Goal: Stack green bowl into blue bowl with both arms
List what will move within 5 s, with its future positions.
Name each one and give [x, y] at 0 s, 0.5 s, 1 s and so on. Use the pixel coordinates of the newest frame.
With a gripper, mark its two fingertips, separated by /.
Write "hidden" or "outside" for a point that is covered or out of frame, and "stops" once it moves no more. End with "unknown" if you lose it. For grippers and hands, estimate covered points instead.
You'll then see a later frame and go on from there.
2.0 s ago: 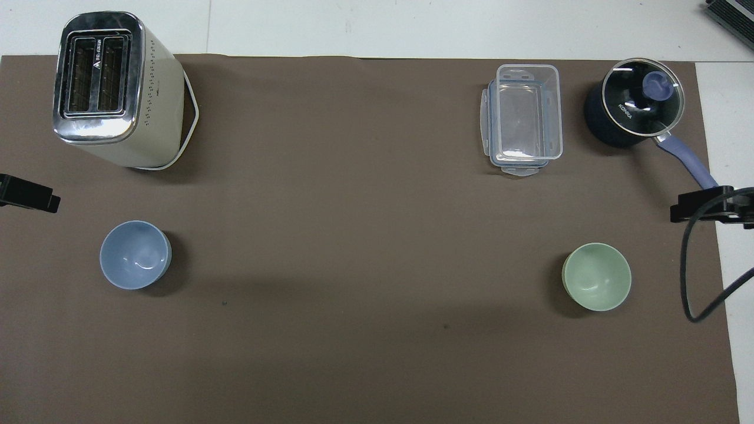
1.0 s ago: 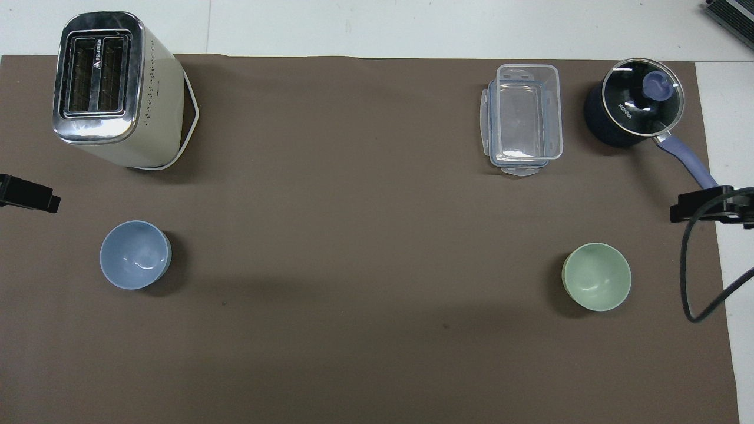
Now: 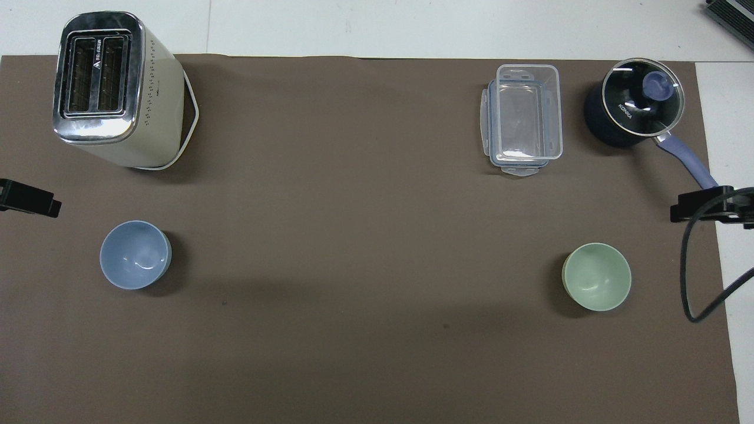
blue bowl: [135, 254] [135, 254] [135, 254] [135, 254] [135, 254] [135, 254] [135, 254] [137, 259] [135, 255] [198, 248] [290, 253]
robot's left gripper: [56, 206]/outside [63, 215]/[3, 207] [60, 225]/[8, 218] [91, 241]/[48, 239] [114, 246]/[79, 244] [125, 256]/[96, 256] [122, 256]/[101, 255] [114, 255]/[112, 255] [109, 250]/[107, 250] [167, 242]/[165, 242] [264, 249]/[262, 249]

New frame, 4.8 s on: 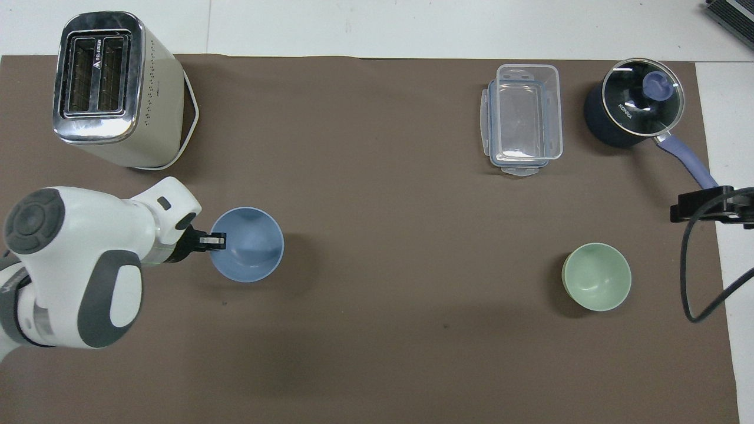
blue bowl: [246, 245] [337, 261] [365, 259] [380, 257] stops
robot's left gripper: [216, 241]/[214, 241] [307, 259]/[305, 259] [345, 262]/[343, 262] [353, 257]/[351, 257] [364, 257]/[341, 258] [344, 247]/[300, 246] [280, 218]/[231, 213] [161, 174]/[100, 164] [94, 178]/[25, 172] [87, 183]/[18, 177] [77, 187]/[9, 183]

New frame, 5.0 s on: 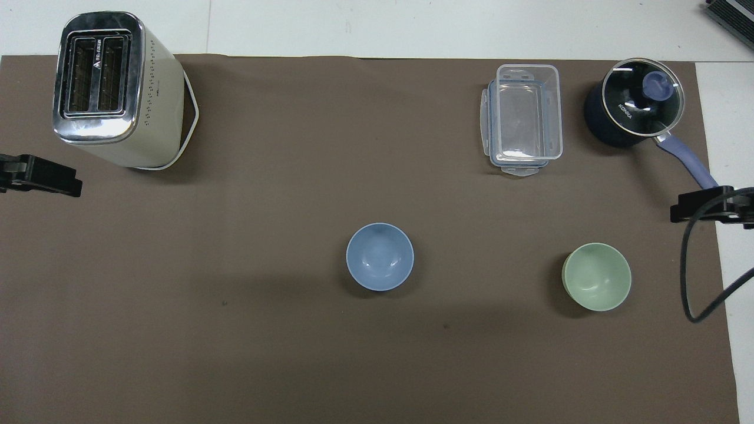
robot's right gripper: [746, 220]/[677, 214] [746, 220]/[677, 214] [746, 220]/[677, 214] [746, 220]/[677, 214] [746, 219]/[677, 214] [741, 220]/[672, 215] [751, 223]/[689, 217] [705, 245]/[658, 241] [662, 266]/[622, 262] [644, 272]/[606, 268] [629, 272]/[616, 273]

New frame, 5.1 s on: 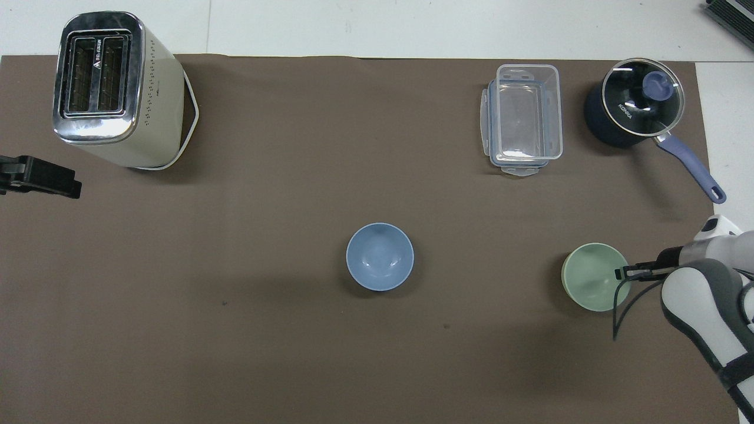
green bowl: [596, 277] [592, 280] [560, 278] [473, 268] [406, 263] [381, 260] stops
robot's right gripper: [625, 273]/[619, 274] [621, 277]/[620, 277] [591, 270]/[589, 271] [503, 257]/[501, 258] [439, 257]/[437, 257] [416, 255]/[414, 255] [415, 256]/[414, 256] [417, 256]/[415, 256] [427, 248]/[402, 252] [452, 225]/[406, 231] [557, 180]/[506, 190]

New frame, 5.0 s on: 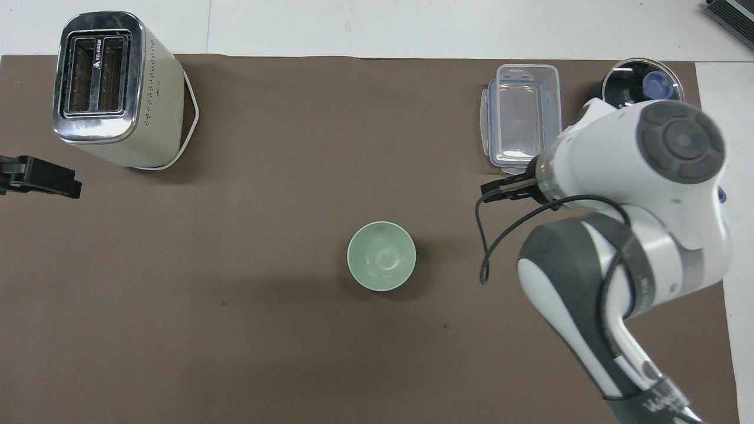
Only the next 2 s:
robot's right gripper: [551, 182]/[499, 192] [663, 178]/[605, 188] [691, 197]/[627, 204] [700, 198]/[634, 204] [717, 202]/[650, 206]

